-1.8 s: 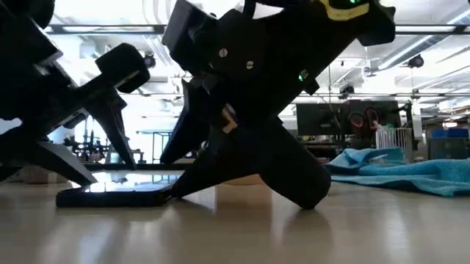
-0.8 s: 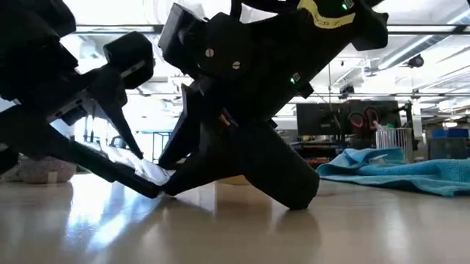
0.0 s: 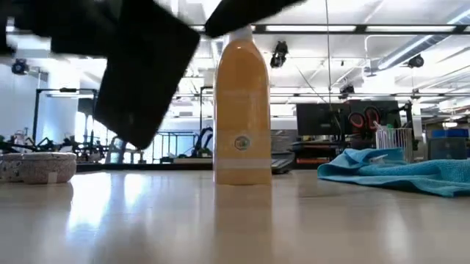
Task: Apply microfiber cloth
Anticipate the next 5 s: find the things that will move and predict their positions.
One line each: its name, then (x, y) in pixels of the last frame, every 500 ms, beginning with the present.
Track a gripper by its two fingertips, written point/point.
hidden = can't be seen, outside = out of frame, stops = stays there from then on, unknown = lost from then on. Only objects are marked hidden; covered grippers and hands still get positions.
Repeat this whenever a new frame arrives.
black smartphone: (151, 72) (131, 9) (133, 2) (136, 1) (144, 2) (160, 8) (162, 9) (162, 9) (158, 20) (157, 35) (160, 52)
orange spray bottle: (242, 101) (242, 101) (242, 101) (242, 101) (242, 101) (242, 101) (242, 101) (242, 101) (242, 101) (236, 100) (225, 98)
left gripper: (154, 22)/(148, 29) outside outside outside outside outside outside outside (160, 0)/(160, 0) (162, 7)/(162, 8) (166, 20)/(165, 22)

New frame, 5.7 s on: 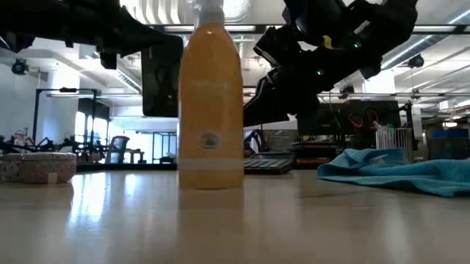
black smartphone: (163, 75) hidden hidden hidden hidden hidden hidden (189, 43) (187, 40) stops
orange spray bottle: (211, 95) (175, 87) (175, 87) (172, 86) (164, 86) (163, 87) (167, 88) stops
left gripper: (170, 37)/(169, 42) (170, 33)/(169, 38) (177, 21)/(175, 26) (176, 18)/(174, 23) (171, 16)/(169, 22) (170, 16)/(169, 21) (182, 15)/(181, 20) (194, 10)/(192, 15) (193, 9)/(191, 14) (188, 11)/(187, 16) (190, 12)/(188, 17)
right gripper: (234, 117)/(235, 126) (225, 98)/(226, 106) (235, 14)/(235, 40) (210, 0)/(207, 30) (185, 0)/(182, 20) (179, 0)/(177, 22) (175, 0)/(178, 18) (170, 0)/(180, 15) stops

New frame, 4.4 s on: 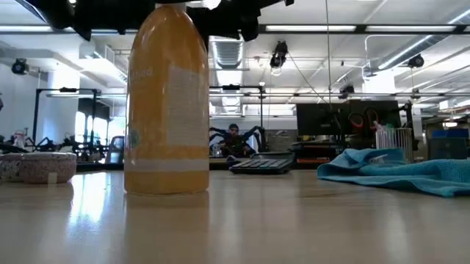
black smartphone: (182, 40) (184, 40) (191, 41) (197, 44) (198, 43) (185, 26) hidden hidden hidden hidden hidden
orange spray bottle: (167, 89) (167, 89) (167, 89) (169, 89) (178, 91) (167, 87) (167, 87) (165, 87) (164, 87) (164, 87) (169, 88)
left gripper: (188, 10)/(187, 15) (188, 12)/(187, 17) (196, 11)/(195, 16) (202, 13)/(201, 18) (203, 11)/(202, 16) (189, 0)/(188, 1) (181, 18)/(179, 23) (176, 34)/(175, 39) (175, 41)/(173, 46) (177, 43)/(175, 48) (176, 50)/(175, 55)
right gripper: (169, 0)/(178, 12) (170, 0)/(178, 13) (170, 0)/(178, 13) (169, 0)/(179, 13) (163, 6)/(181, 15) (164, 0)/(181, 22) (163, 0)/(182, 28) (163, 0)/(181, 25) (163, 0)/(180, 21) (162, 0)/(177, 16) (162, 0)/(174, 10)

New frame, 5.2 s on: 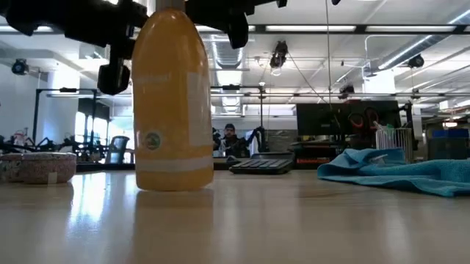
black smartphone: hidden hidden (138, 96) (128, 108) (133, 93) (145, 77) (184, 73) (211, 79) (211, 78) (217, 87) (231, 105)
orange spray bottle: (172, 89) (179, 96) (185, 103) (207, 117) (212, 118) stops
blue microfiber cloth: (402, 172) (402, 172) (402, 172) (402, 172) (402, 172) (402, 172) (402, 172) (392, 173) (342, 178) (310, 176) (310, 177)
left gripper: (175, 54)/(173, 59) (162, 65)/(160, 70) (150, 77)/(146, 82) (137, 84)/(133, 89) (142, 54)/(139, 60) (155, 21)/(152, 28) (194, 14)/(192, 21) (220, 27)/(218, 35) (221, 28)/(219, 35) (226, 35)/(224, 42) (239, 51)/(237, 58)
right gripper: (162, 0)/(173, 7) (166, 18)/(189, 27) (171, 35)/(205, 47) (189, 65)/(213, 66) (206, 41)/(224, 43) (243, 34)/(252, 34) (334, 110)/(338, 107) (356, 169)/(361, 168) (254, 172)/(259, 173) (247, 117)/(253, 133) (286, 155)/(294, 163)

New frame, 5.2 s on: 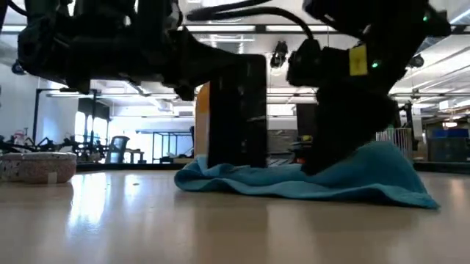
black smartphone: (237, 112) (192, 93) (160, 80) (150, 78) (165, 82) (214, 105) (228, 122) (209, 125) (204, 155) (204, 170) (204, 170)
blue microfiber cloth: (310, 177) (209, 175) (143, 173) (142, 173) (198, 176) (231, 177) (234, 177) stops
left gripper: (245, 58)/(242, 65) (205, 45)/(202, 52) (176, 37)/(173, 43) (166, 36)/(163, 43) (177, 35)/(174, 41) (225, 55)/(222, 61) (243, 76)/(239, 83) (230, 87)/(225, 96) (232, 73)/(232, 80) (205, 75)/(201, 80) (194, 67)/(187, 72)
right gripper: (302, 170)/(310, 175) (183, 176)/(190, 179) (111, 178)/(119, 180) (125, 179)/(131, 181) (206, 174)/(213, 175) (278, 144)/(283, 153) (283, 122)/(289, 138) (257, 115)/(267, 134) (263, 105)/(271, 125) (266, 111)/(277, 130) (258, 102)/(269, 121)

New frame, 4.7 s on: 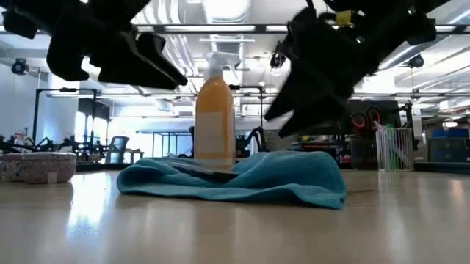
black smartphone: (204, 170) (204, 170) (204, 170) (204, 170) (204, 170) (204, 170) (204, 170) (204, 170) (205, 170) (211, 168) (225, 166)
blue microfiber cloth: (234, 180) (234, 180) (234, 180) (234, 180) (234, 180) (234, 180) (234, 180) (237, 180) (241, 181) (254, 182) (272, 184)
left gripper: (187, 81)/(177, 87) (193, 66)/(188, 71) (191, 53)/(189, 57) (183, 47)/(181, 52) (166, 77)/(164, 82) (147, 109)/(145, 114) (140, 154)/(137, 159) (146, 161)/(142, 171) (157, 166)/(152, 178) (174, 165)/(168, 178) (188, 164)/(181, 178)
right gripper: (264, 119)/(279, 136) (256, 99)/(264, 114) (255, 82)/(257, 89) (262, 63)/(265, 69) (276, 68)/(280, 75) (290, 76)/(293, 81) (282, 101)/(285, 106) (258, 128)/(262, 133) (246, 151)/(251, 156) (252, 165)/(259, 168) (260, 173)/(267, 175)

